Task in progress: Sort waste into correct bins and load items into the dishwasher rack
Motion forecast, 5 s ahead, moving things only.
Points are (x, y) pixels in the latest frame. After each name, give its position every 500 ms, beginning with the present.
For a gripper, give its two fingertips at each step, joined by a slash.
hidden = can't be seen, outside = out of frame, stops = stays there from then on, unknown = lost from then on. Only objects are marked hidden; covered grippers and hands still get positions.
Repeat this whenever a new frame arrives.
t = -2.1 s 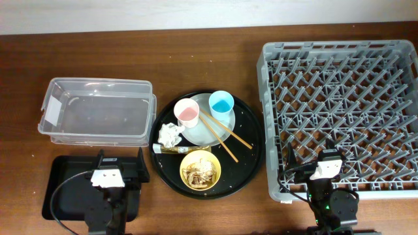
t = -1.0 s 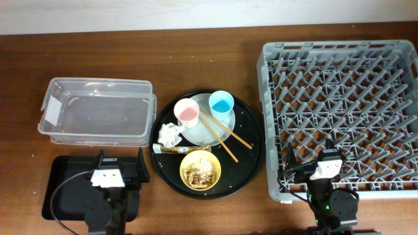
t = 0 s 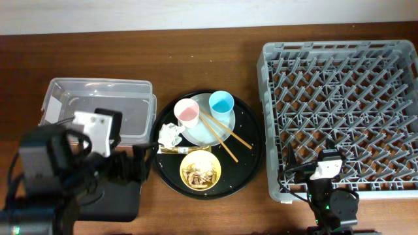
yellow bowl: (201, 170) (201, 170) (201, 170) (201, 170) (202, 170) (202, 167) (200, 167) (185, 171) (135, 172) (92, 182) (91, 177)
food scraps: (200, 174) (200, 174) (200, 174) (200, 174) (201, 174) (201, 173) hidden hidden (135, 177) (93, 187) (91, 184)
robot's left gripper: (123, 138)/(157, 146) (148, 136)/(162, 136) (212, 173)/(216, 174) (216, 171)/(231, 175) (219, 171)/(223, 172) (220, 167)/(224, 168) (221, 171)/(224, 172) (215, 174)/(215, 174) (146, 163)/(146, 163) (111, 168)/(111, 168) (95, 164)/(95, 164)

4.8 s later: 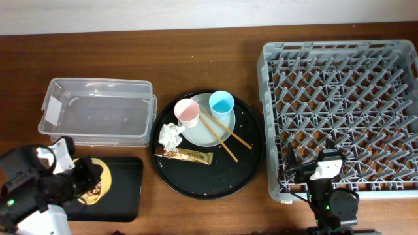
yellow bowl: (89, 181) (94, 172) (105, 166) (109, 174) (113, 182) (116, 187) (116, 189) (117, 191) (117, 192) (116, 193) (110, 187)
food scraps: (90, 186) (93, 182) (101, 193) (99, 192) stops
robot's left gripper: (102, 168)/(102, 168) (96, 163)/(96, 163) (102, 160)/(102, 160) (91, 157)/(91, 157) (89, 157)/(89, 157) (88, 157)/(88, 156) (91, 160)/(92, 152) (124, 168)/(137, 162) (131, 182)/(140, 176) (128, 180)/(135, 176) (129, 179)/(129, 179)

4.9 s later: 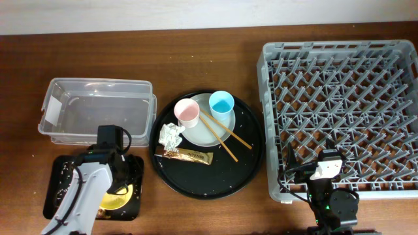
yellow bowl: (112, 190) (102, 173) (91, 156) (89, 145) (120, 145) (164, 151) (191, 162) (198, 167) stops
pink cup: (187, 113) (187, 113) (187, 113) (187, 113) (187, 113) (187, 113) (187, 113) (187, 113) (187, 113) (187, 113) (170, 105)
robot's left gripper: (131, 180)/(131, 180) (123, 168)/(123, 168) (86, 152)/(86, 152) (90, 139)/(90, 139) (101, 145)/(101, 145) (191, 149)/(191, 149) (208, 162)/(208, 162) (195, 142)/(211, 143) (74, 123)/(123, 128) (191, 115)/(203, 117) (196, 112)/(196, 112)

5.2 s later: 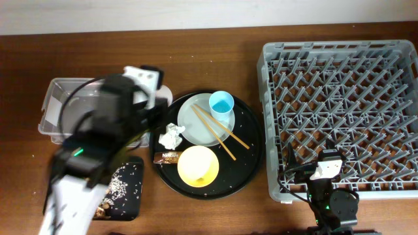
pink cup: (159, 99) (194, 109) (224, 125) (237, 133) (241, 133) (239, 121) (291, 93) (287, 117) (285, 127) stops
robot's left gripper: (173, 102)/(173, 102) (200, 121)/(200, 121) (216, 128)/(216, 128) (229, 137)/(229, 137) (233, 139)/(233, 140) (227, 130)/(227, 142) (197, 130)/(204, 136) (168, 127)/(190, 142) (183, 111)/(204, 120) (210, 99)/(223, 98) (207, 108)/(215, 107)
robot's right gripper: (290, 143)/(324, 140) (283, 145)/(312, 141) (250, 156)/(255, 139) (247, 152)/(245, 137) (245, 145)/(245, 131) (245, 132)/(248, 119) (284, 102)/(302, 102) (287, 119)/(304, 120) (277, 115)/(309, 116) stops

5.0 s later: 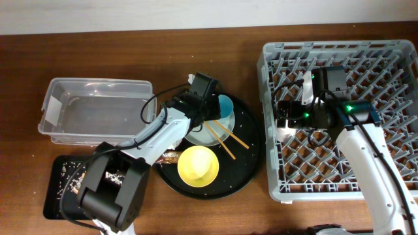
blue cup: (221, 108) (226, 112) (232, 117) (237, 121) (246, 125) (246, 123) hidden hidden hidden hidden (282, 91)
robot's left gripper: (207, 108)/(215, 107) (209, 86)/(209, 86) (210, 103)/(210, 103) (229, 114)/(229, 114) (239, 117)/(239, 117) (239, 120)/(239, 120) (208, 101)/(219, 104) (167, 98)/(194, 95) (167, 98)/(194, 95) (167, 98)/(194, 95) (153, 49)/(180, 48)
robot's right gripper: (277, 115)/(309, 116) (277, 115)/(309, 116) (268, 118)/(293, 113) (255, 151)/(258, 123) (250, 150)/(251, 122) (246, 140)/(248, 123) (246, 132)/(250, 117) (288, 83)/(305, 81) (277, 90)/(300, 88) (258, 108)/(275, 106) (195, 176)/(209, 164)

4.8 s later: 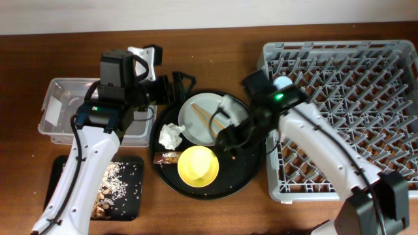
yellow bowl: (198, 166) (198, 166) (198, 166) (266, 112) (319, 69) (314, 77) (325, 99) stops
robot's left gripper: (168, 85)/(195, 82) (153, 72)/(179, 67) (153, 80)/(179, 74) stops
robot's right gripper: (217, 151)/(231, 144) (176, 189)/(191, 173) (179, 186)/(188, 178) (188, 164)/(188, 164) (318, 62)/(318, 62) (318, 73)/(318, 73) (357, 94)/(361, 102) (321, 100)/(336, 101) (303, 90)/(313, 94) (218, 136)/(228, 128) (210, 151)/(218, 142)

